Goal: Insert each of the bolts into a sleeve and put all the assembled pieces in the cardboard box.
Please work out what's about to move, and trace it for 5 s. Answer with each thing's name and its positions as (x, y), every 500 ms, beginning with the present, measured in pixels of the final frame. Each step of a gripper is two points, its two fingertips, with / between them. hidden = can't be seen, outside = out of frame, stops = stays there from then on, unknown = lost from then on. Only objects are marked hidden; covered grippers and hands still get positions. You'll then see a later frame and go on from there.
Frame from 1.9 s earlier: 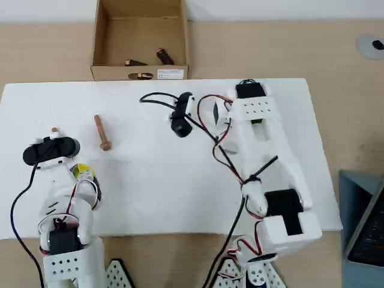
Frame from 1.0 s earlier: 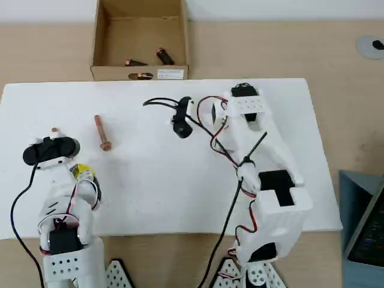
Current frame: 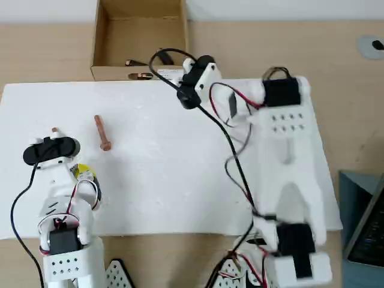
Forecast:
copper bolt: (61, 144) (61, 144) (61, 144) (61, 144) (61, 144) (61, 144) (59, 146) (52, 135) (45, 125) (42, 132) (39, 138)
left gripper: (73, 166)/(79, 164) (70, 163)/(76, 161) (53, 156)/(68, 154) (43, 149)/(64, 147) (46, 144)/(63, 139) (49, 150)/(65, 147) (54, 156)/(67, 154) (49, 146)/(61, 143) (44, 135)/(53, 132) (45, 137)/(51, 132) (47, 140)/(48, 133)
right gripper: (240, 118)/(251, 108) (259, 130)/(274, 122) (277, 139)/(292, 136) (289, 145)/(304, 145) stops

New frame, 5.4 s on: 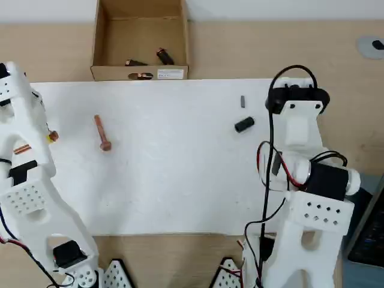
copper bolt: (36, 143) (42, 146) (46, 149) (46, 149) (46, 149) (46, 149) (46, 149) (46, 149) (46, 149) (45, 146) hidden
left gripper: (48, 142)/(46, 133) (40, 127)/(51, 106) (35, 120)/(57, 90) (38, 134)/(59, 115) (31, 133)/(44, 128) (31, 140)/(46, 137) (36, 150)/(55, 146) (40, 155)/(62, 151) (42, 156)/(64, 154) (45, 153)/(59, 149) (38, 129)/(49, 127)
right gripper: (287, 144)/(302, 144) (289, 145)/(304, 145) (293, 146)/(308, 147) (299, 147)/(314, 149) stops

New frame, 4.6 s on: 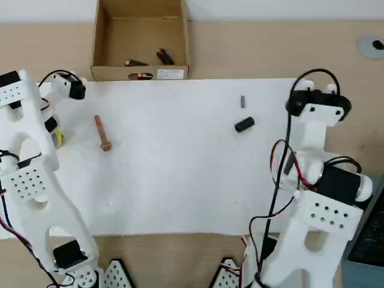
copper bolt: (44, 146) hidden hidden (59, 146) (84, 137) (115, 144) (131, 148) (147, 156) (158, 163) (167, 171) (176, 179)
black sleeve: hidden hidden (304, 150) (301, 157) hidden (194, 166) (182, 174) (176, 178) stops
left gripper: (46, 152)/(58, 148) (37, 124)/(47, 121) (39, 118)/(51, 117) (57, 134)/(69, 132) (72, 128)/(82, 123) (102, 135)/(112, 129) (116, 140)/(128, 134) (131, 146)/(143, 140) (143, 152)/(155, 147) (147, 158)/(163, 156) (150, 163)/(170, 165)
right gripper: (298, 147)/(313, 149) (297, 148)/(313, 150) (296, 153)/(312, 155) (292, 159)/(308, 161) (240, 152)/(257, 148) (193, 167)/(209, 158) (174, 180)/(188, 169) (168, 183)/(181, 170) stops

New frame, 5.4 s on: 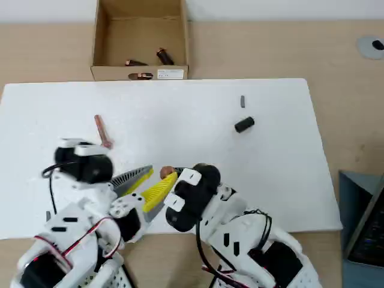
copper bolt: (182, 185) (185, 184) (211, 145) hidden hidden hidden hidden hidden hidden (178, 41) (178, 41)
black sleeve: (178, 181) (179, 180) (209, 142) (181, 79) (165, 41) hidden hidden hidden hidden (179, 52) (179, 52)
left gripper: (152, 168)/(176, 173) (109, 153)/(113, 152) (80, 158)/(85, 157) (85, 165)/(90, 164) (87, 169)/(93, 168) stops
right gripper: (170, 184)/(183, 170) (170, 184)/(184, 169) (193, 145)/(210, 134) (172, 83)/(186, 75) (161, 47)/(174, 41) (167, 51)/(180, 45) (168, 50)/(183, 42) (167, 45)/(186, 33) (190, 45)/(210, 33) (219, 46)/(240, 34) (232, 61)/(254, 51)

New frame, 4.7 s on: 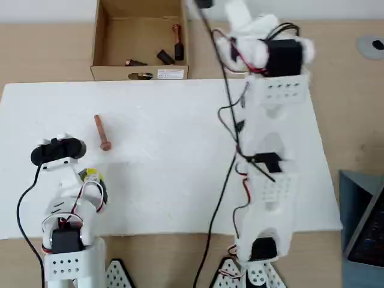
black sleeve: (244, 125) (244, 125) (244, 125) (244, 125) (244, 124) (243, 122) (244, 116) (248, 90) hidden hidden (264, 151)
left gripper: (85, 170)/(91, 169) (85, 170)/(91, 169) (85, 170)/(91, 169) (85, 170)/(91, 169) (85, 170)/(91, 169) (85, 170)/(91, 169) (85, 170)/(91, 169) (85, 170)/(91, 169) (85, 170)/(91, 169) (77, 161)/(83, 159) (69, 145)/(78, 143)
right gripper: (231, 47)/(252, 35) (232, 70)/(255, 62) (233, 94)/(258, 90) (234, 118)/(262, 118) (233, 119)/(255, 123) (234, 120)/(250, 126) (237, 114)/(250, 120) (241, 88)/(255, 94) (249, 87)/(264, 92) (254, 125)/(271, 130) (253, 152)/(271, 158)

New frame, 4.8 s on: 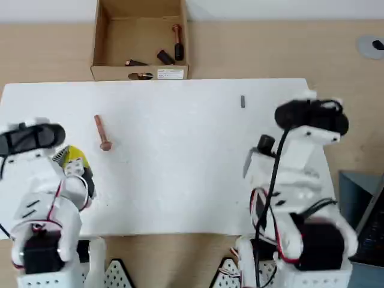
copper bolt: (103, 133) (103, 133) (103, 133) (100, 135) (99, 137) (100, 141) (91, 139) (86, 141) (85, 146) stops
black sleeve: (265, 147) (263, 157) (262, 164) stops
left gripper: (66, 148)/(72, 146) (74, 142)/(88, 138) (83, 138)/(102, 130) (88, 137)/(105, 129) (92, 136)/(105, 133) (94, 140)/(101, 136) (87, 141)/(89, 135) (82, 144)/(82, 137) (80, 144)/(81, 127) (67, 127)/(85, 103) (62, 136)/(94, 139)
right gripper: (253, 149)/(272, 154) (252, 158)/(271, 163) (252, 164)/(270, 170) stops

